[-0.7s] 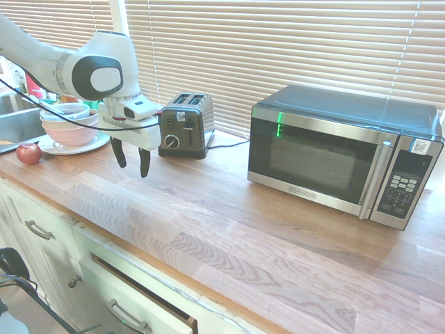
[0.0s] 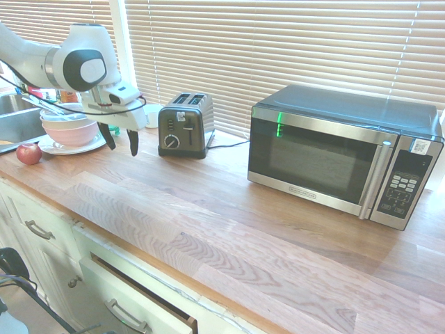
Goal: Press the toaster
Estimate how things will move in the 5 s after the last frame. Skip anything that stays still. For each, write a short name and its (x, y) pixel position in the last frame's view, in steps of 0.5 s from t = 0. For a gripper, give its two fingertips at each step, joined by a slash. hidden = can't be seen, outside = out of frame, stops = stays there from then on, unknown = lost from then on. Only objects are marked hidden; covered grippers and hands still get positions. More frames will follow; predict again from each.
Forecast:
toaster lever: (188, 129) (188, 129) (188, 129) (188, 129) (188, 129) (188, 129) (188, 130) (188, 133) (189, 136) stops
gripper: (136, 145)/(116, 139) (175, 114)/(155, 107) (196, 113)/(177, 105) (192, 114)/(173, 107) (193, 114)/(178, 109) (190, 110)/(181, 106) (190, 124)/(190, 124) (190, 127)/(190, 127) (190, 131)/(190, 131) stops

